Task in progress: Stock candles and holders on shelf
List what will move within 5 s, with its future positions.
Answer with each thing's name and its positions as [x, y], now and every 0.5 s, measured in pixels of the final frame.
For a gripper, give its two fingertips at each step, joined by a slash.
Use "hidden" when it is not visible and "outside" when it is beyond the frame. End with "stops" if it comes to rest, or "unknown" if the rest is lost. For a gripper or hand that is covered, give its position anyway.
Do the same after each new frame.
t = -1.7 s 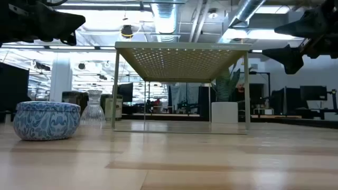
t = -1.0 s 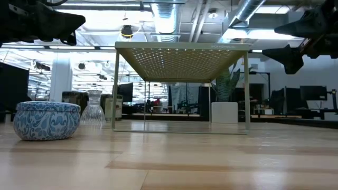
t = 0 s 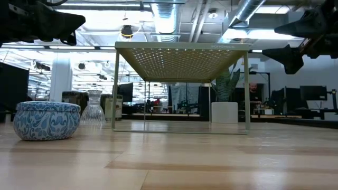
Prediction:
robot's left gripper: [85, 21]/[85, 20] [87, 17]/[87, 16] [87, 3]/[87, 2] outside outside outside outside outside outside outside outside
robot's right gripper: [276, 33]/[264, 51] [276, 33]/[264, 51] [276, 30]/[265, 53] [277, 6]/[265, 35] [272, 8]/[263, 34] [272, 6]/[263, 33] outside/[266, 26] [286, 22]/[286, 49] outside/[337, 71] outside outside

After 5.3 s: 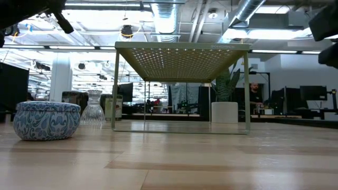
robot's right gripper: outside outside outside outside outside [292, 57]/[281, 64] [222, 46]/[220, 48] [196, 59]/[195, 59] [195, 66]/[194, 67] stops

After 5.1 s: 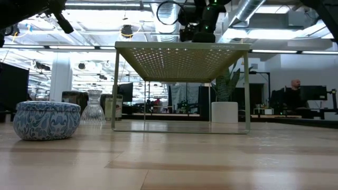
robot's right gripper: [197, 69]/[196, 69] [198, 72]/[197, 73] [196, 68]/[194, 69] [197, 45]/[195, 48] outside/[212, 5] outside/[291, 20] outside outside outside outside outside

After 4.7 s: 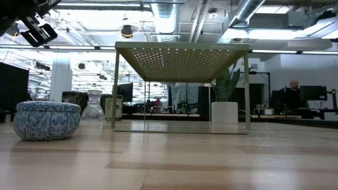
orange candle tin: hidden hidden [336, 44] [251, 28] [190, 34] hidden hidden hidden hidden hidden hidden
robot's right gripper: outside outside outside/[332, 67] [241, 27]/[241, 43] [180, 31]/[183, 39] [167, 59]/[170, 64] [170, 65]/[172, 68] [171, 69]/[173, 71] stops

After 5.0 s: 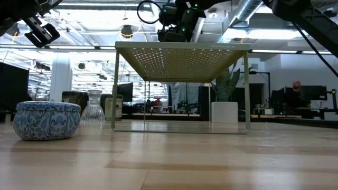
robot's left gripper: outside outside outside [79, 2]/[78, 2] outside outside outside outside outside outside outside
robot's right gripper: [171, 69]/[174, 71] [175, 26]/[178, 33] outside outside outside outside outside/[293, 21] [322, 10]/[293, 36] stops

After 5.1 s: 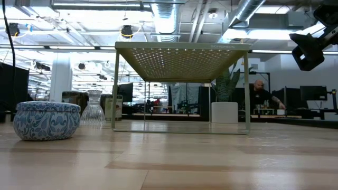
robot's left gripper: outside [63, 31]/[70, 16] [58, 75]/[71, 48] [51, 96]/[64, 78] [50, 105]/[61, 90] [48, 111]/[57, 97] [36, 104]/[37, 83] [30, 60]/[23, 17] [54, 85]/[48, 62] [76, 96]/[69, 79] [83, 94]/[74, 73]

